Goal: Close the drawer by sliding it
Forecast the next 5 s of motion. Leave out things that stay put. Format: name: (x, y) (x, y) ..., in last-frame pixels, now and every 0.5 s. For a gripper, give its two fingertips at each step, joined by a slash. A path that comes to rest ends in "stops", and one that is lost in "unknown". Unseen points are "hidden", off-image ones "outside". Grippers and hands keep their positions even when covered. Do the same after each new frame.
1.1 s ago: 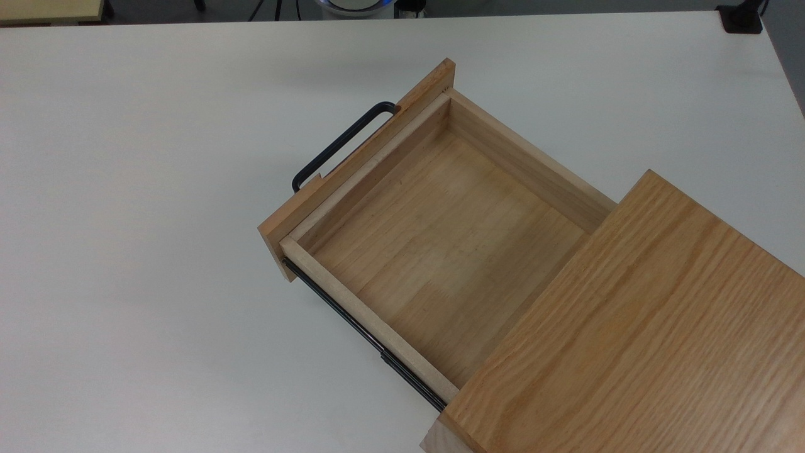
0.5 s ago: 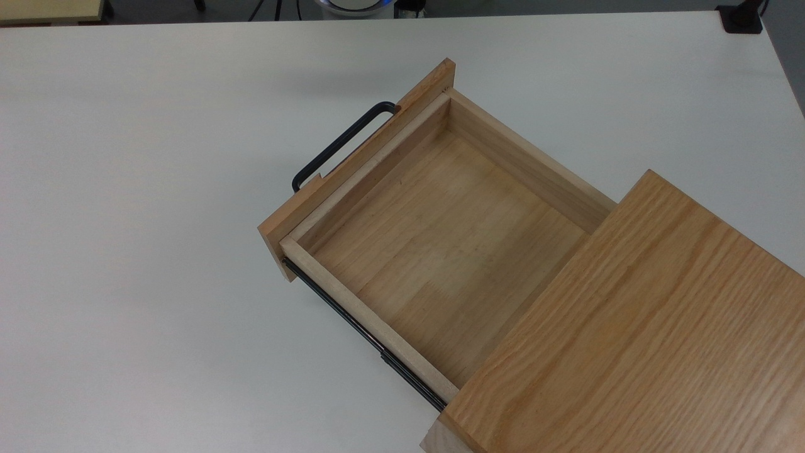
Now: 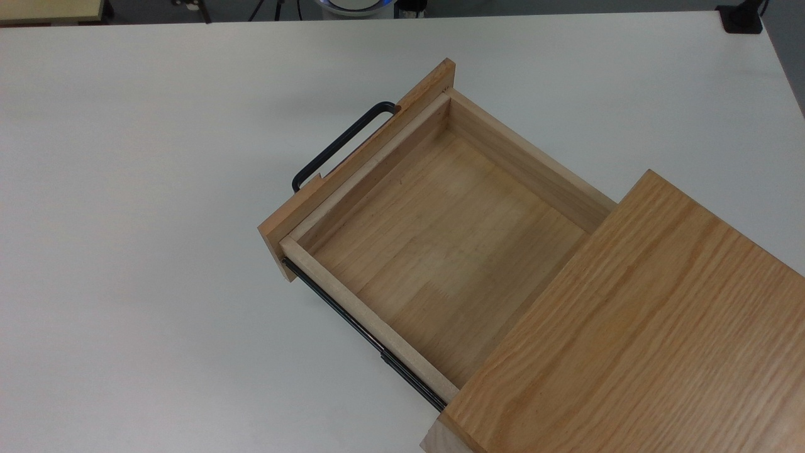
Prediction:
wooden drawer with black handle: (443, 237) (443, 237) (443, 237) (459, 249) (508, 287) (563, 330) (599, 359) (623, 377) stops
gripper: (212, 18)/outside (274, 50)/(296, 39) (307, 119)/(308, 119) (338, 161)/(339, 161) (393, 191)/(393, 190) (447, 248)/(448, 248) (486, 281)/(486, 281) (519, 303)/(520, 303) (523, 304)/(524, 304) (447, 247)/(471, 240) (309, 89)/(377, 77)

